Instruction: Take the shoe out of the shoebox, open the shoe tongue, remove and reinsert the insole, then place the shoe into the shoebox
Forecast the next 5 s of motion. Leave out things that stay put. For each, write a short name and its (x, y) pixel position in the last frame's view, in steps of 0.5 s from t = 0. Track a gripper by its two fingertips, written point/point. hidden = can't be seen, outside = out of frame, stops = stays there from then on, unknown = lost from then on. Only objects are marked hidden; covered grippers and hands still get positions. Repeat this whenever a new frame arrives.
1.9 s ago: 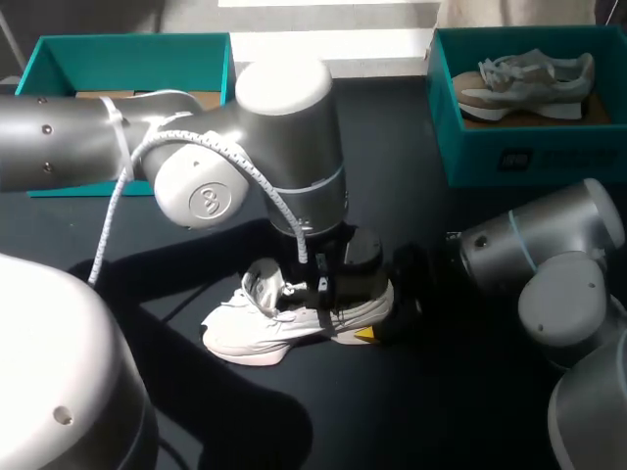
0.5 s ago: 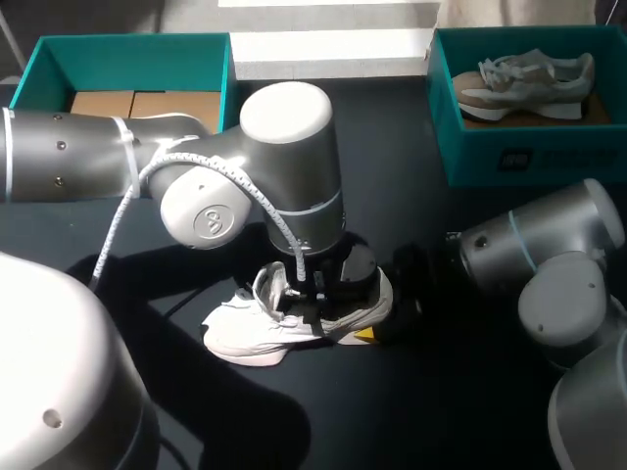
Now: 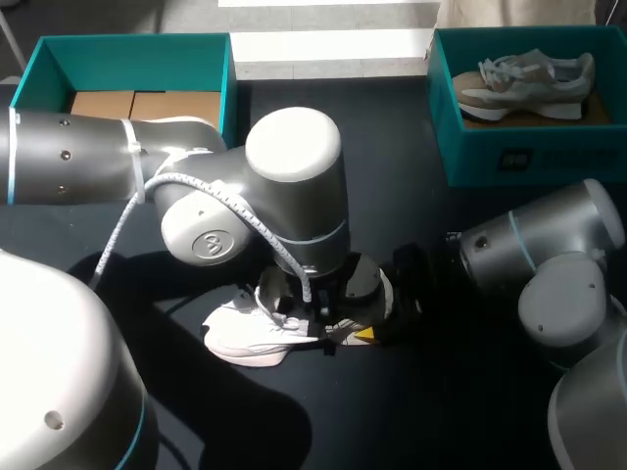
blue and black insole: hidden hidden hidden hidden hidden hidden (306, 313) (306, 309) (314, 307) (321, 306) (322, 305)
robot's left gripper: (326, 323)/(324, 337) (329, 331)/(329, 336) (340, 345)/(340, 346) (330, 343)/(330, 344) (324, 336)/(324, 337) (316, 318)/(316, 319) (307, 300)/(307, 302) (303, 288)/(303, 290) (313, 284)/(313, 285) (333, 289)/(332, 293) (337, 250)/(325, 289)

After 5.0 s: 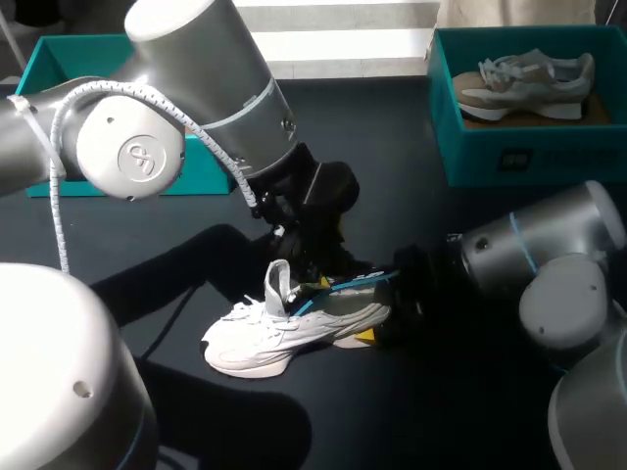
blue and black insole: (322, 305) (322, 302) (322, 301) (322, 301) (322, 301) (322, 301) (322, 301) (322, 301) (322, 301) (324, 304) (327, 291)
robot's left gripper: (337, 250)/(325, 289) (310, 237)/(293, 282) (304, 235)/(287, 280) (304, 235)/(287, 279) (304, 235)/(287, 279) (308, 232)/(295, 278) (313, 249)/(309, 300) (323, 258)/(324, 310) (330, 267)/(336, 318) (342, 288)/(346, 308) (343, 282)/(343, 285)

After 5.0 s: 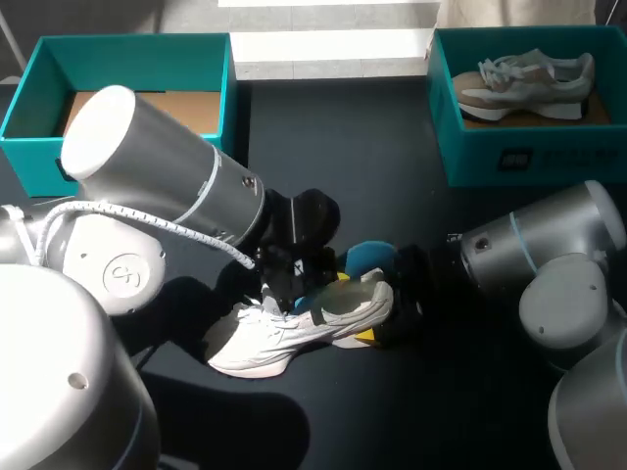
blue and black insole: (327, 291) (328, 244) (323, 218) (326, 184) (352, 151) (379, 140) (379, 140) (363, 158) stops
robot's left gripper: (343, 282)/(343, 285) (345, 237)/(345, 239) (337, 193)/(337, 195) (333, 180)/(333, 182) (353, 114)/(352, 114) (392, 108)/(391, 108) (388, 109)/(388, 108) (367, 124)/(367, 124) stops

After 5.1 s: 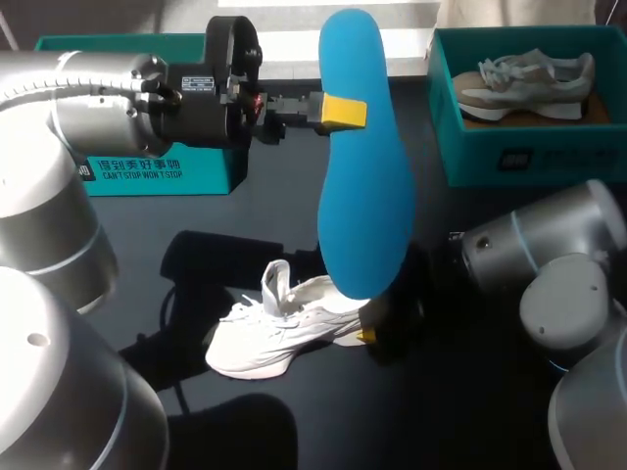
white sneaker: (297, 326) (297, 326) (297, 326) (297, 326) (297, 326) (297, 326) (297, 326) (297, 326) (297, 326) (294, 306) (305, 297)
robot's right gripper: (358, 341)/(352, 296) (366, 333)/(359, 289) (371, 328)/(366, 285) (374, 318)/(365, 271) (381, 311)/(372, 262) (379, 308)/(370, 261) (355, 299)/(348, 252) (334, 309)/(327, 270) (320, 304)/(319, 296) (324, 300)/(324, 299) (332, 299)/(333, 298)

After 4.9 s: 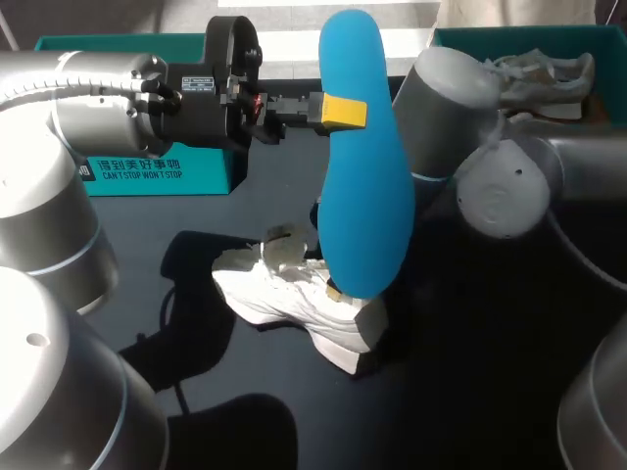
white sneaker: (303, 298) (312, 295) (322, 292) (331, 289) stops
blue and black insole: (364, 160) (364, 160) (364, 160) (364, 160) (364, 160) (364, 160) (364, 160) (364, 160) (364, 160) (364, 160) (344, 148)
robot's left gripper: (365, 121)/(364, 119) (365, 121)/(364, 119) (365, 121)/(364, 119) (365, 121)/(364, 119) (365, 121)/(364, 119) (365, 121)/(364, 119) (365, 121)/(364, 119) (365, 121)/(364, 119) (365, 121)/(364, 119) (365, 121)/(364, 119) (349, 128)/(349, 128)
robot's right gripper: (332, 300)/(333, 299) (343, 292)/(344, 291) (353, 295)/(355, 295) (354, 302)/(356, 302) (336, 302)/(364, 303) (345, 288)/(388, 291) (352, 261)/(390, 271) (393, 234)/(415, 254) (407, 206)/(422, 237) (410, 198)/(423, 229) (411, 198)/(424, 229)

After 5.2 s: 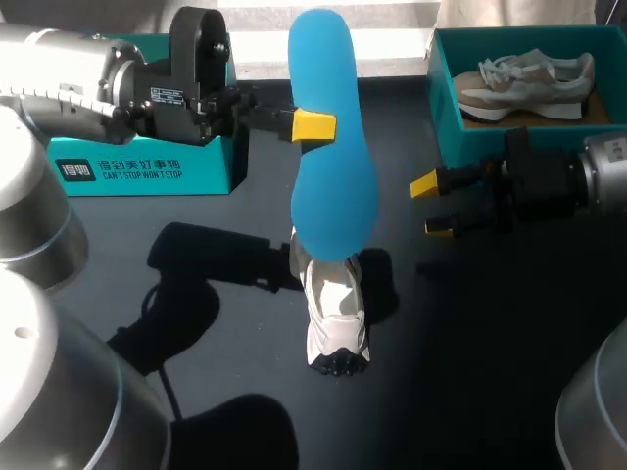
blue and black insole: (331, 139) (327, 123) (329, 144) (320, 162) (303, 198) (304, 229) (331, 233) (352, 229) (359, 221) (360, 224) (362, 228)
robot's left gripper: (335, 130)/(334, 131) (332, 128)/(331, 131) (334, 151)/(334, 155) (328, 164)/(328, 168) (306, 209)/(306, 211) (305, 249)/(305, 251) (334, 248)/(334, 250) (358, 245)/(357, 247) (362, 243)/(362, 245) (348, 234)/(346, 250) (318, 187)/(300, 236)
robot's right gripper: (411, 198)/(424, 230) (411, 198)/(424, 229) (411, 198)/(424, 229) (411, 198)/(424, 229) (411, 198)/(424, 229) (406, 189)/(418, 222) (371, 195)/(381, 227) (355, 194)/(363, 219) (360, 208)/(360, 210) (362, 208)/(363, 209) (361, 214)/(361, 216)

